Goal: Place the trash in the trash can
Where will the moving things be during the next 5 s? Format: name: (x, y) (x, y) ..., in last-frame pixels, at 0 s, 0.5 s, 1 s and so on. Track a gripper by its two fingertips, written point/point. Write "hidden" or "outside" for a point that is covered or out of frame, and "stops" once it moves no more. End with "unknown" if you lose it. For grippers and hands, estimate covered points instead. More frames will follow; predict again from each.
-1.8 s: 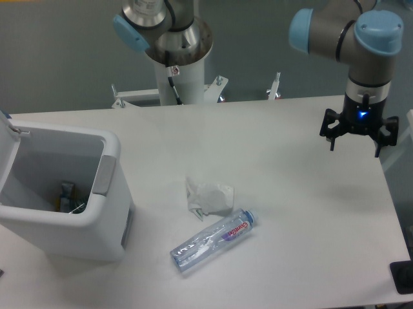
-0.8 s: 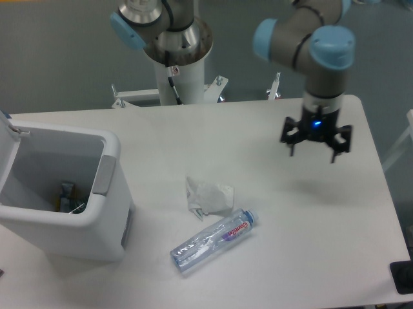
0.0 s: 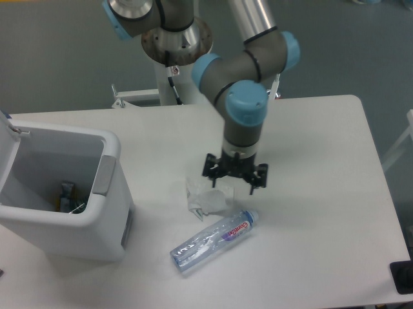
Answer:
crumpled white wrapper: (210, 198) (210, 198) (216, 206) (223, 214) (179, 201) (121, 182) (101, 185) (91, 194) (81, 203) stops
black two-finger gripper: (214, 187)/(251, 194) (196, 196)/(230, 201) (202, 198)/(222, 202) (208, 200)/(215, 202) (168, 179)/(173, 181) (115, 151)/(122, 153) (135, 150)/(155, 152) (175, 156)/(213, 159) (215, 162)/(270, 166) (268, 166)/(317, 172) (293, 168)/(337, 176)

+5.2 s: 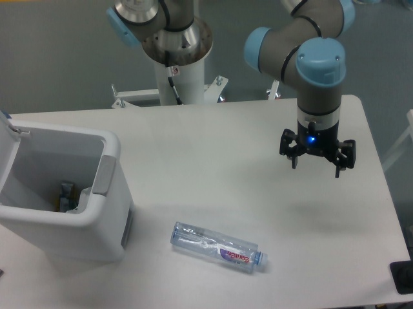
clear plastic bottle: (217, 248) (217, 248) (217, 248) (217, 248) (220, 244) (225, 237) (236, 243) (206, 249) (129, 222) (85, 198) (72, 192)
black two-finger gripper: (294, 168)/(337, 177) (252, 205)/(292, 221) (203, 216)/(227, 243) (181, 225)/(198, 249) (183, 233)/(199, 255) (190, 241)/(205, 259) (205, 260)/(224, 273) (178, 260)/(206, 273) (97, 219)/(130, 240) (78, 192)/(114, 219) (115, 189)/(161, 216)

